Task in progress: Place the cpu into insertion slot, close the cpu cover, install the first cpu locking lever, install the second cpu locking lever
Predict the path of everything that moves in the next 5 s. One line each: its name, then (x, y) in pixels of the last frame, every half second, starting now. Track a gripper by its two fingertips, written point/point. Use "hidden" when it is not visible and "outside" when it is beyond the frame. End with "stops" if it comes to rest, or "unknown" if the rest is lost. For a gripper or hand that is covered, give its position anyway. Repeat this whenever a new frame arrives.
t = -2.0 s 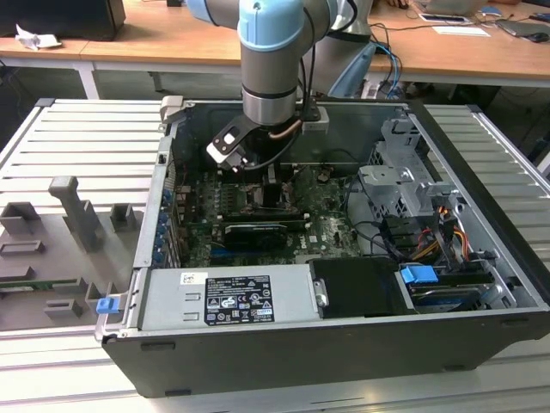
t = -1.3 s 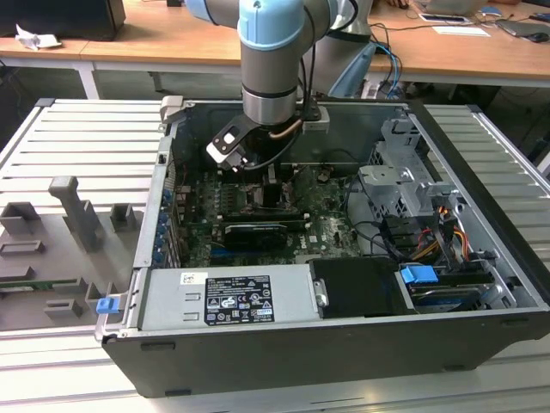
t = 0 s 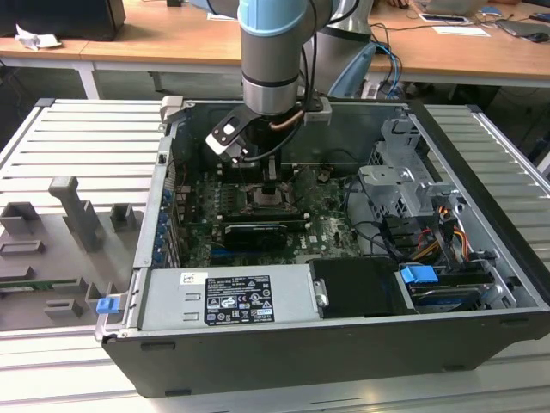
gripper: (270, 196)/(270, 196) (270, 196)/(270, 196) (270, 196)/(270, 196) (270, 195)/(270, 195) (272, 194)/(272, 193) (274, 185)/(274, 185) (275, 179)/(275, 179) (275, 177)/(275, 177) (278, 177)/(278, 176) (279, 172)/(279, 171) (280, 169)/(279, 168)

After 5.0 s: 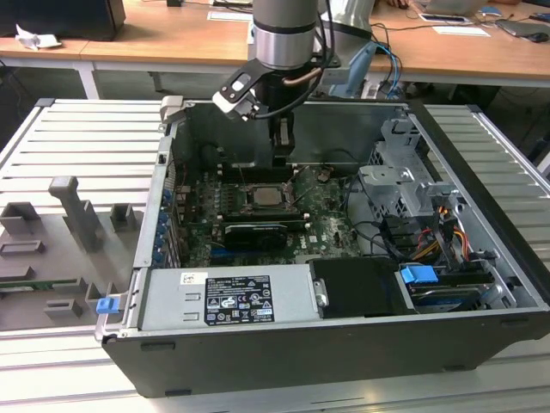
gripper: (280, 169)/(279, 168) (282, 165)/(282, 165) (295, 164)/(295, 163) (301, 166)/(301, 166) (302, 169)/(302, 169) (305, 170)/(305, 169) (310, 170)/(310, 169) (316, 170)/(316, 169) (322, 169)/(322, 169) (328, 169)/(328, 169) (332, 170)/(332, 169)

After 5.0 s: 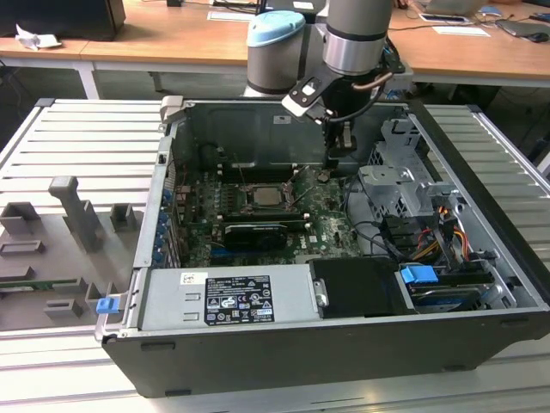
metal CPU locking lever: (297, 176) (297, 176) (297, 176) (295, 176) (292, 176) (288, 175) (284, 175) (279, 176) (274, 179) stops
gripper: (332, 170)/(332, 169) (331, 172)/(331, 172) (326, 176)/(326, 176) (322, 180)/(322, 180) (315, 180)/(315, 180) (306, 180)/(306, 180) (293, 181)/(293, 181) (284, 185)/(284, 185) (276, 186)/(276, 185) (273, 186)/(273, 185) (271, 186)/(271, 185)

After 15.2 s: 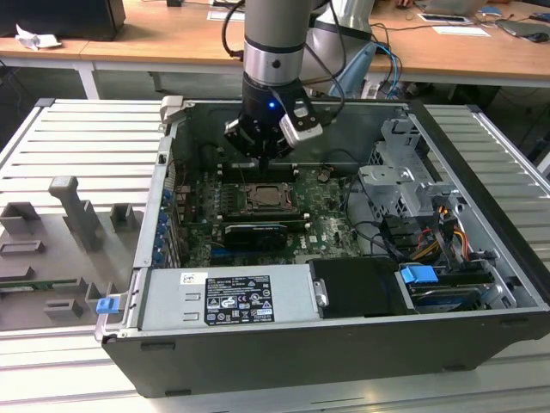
gripper: (263, 177)/(263, 177) (262, 177)/(262, 177) (262, 178)/(262, 178) (260, 178)/(260, 178) (259, 178)/(259, 178) (259, 178)/(259, 178) (259, 176)/(259, 176) (259, 176)/(259, 176) (259, 176)/(259, 176) (255, 176)/(255, 176) (238, 176)/(237, 176)

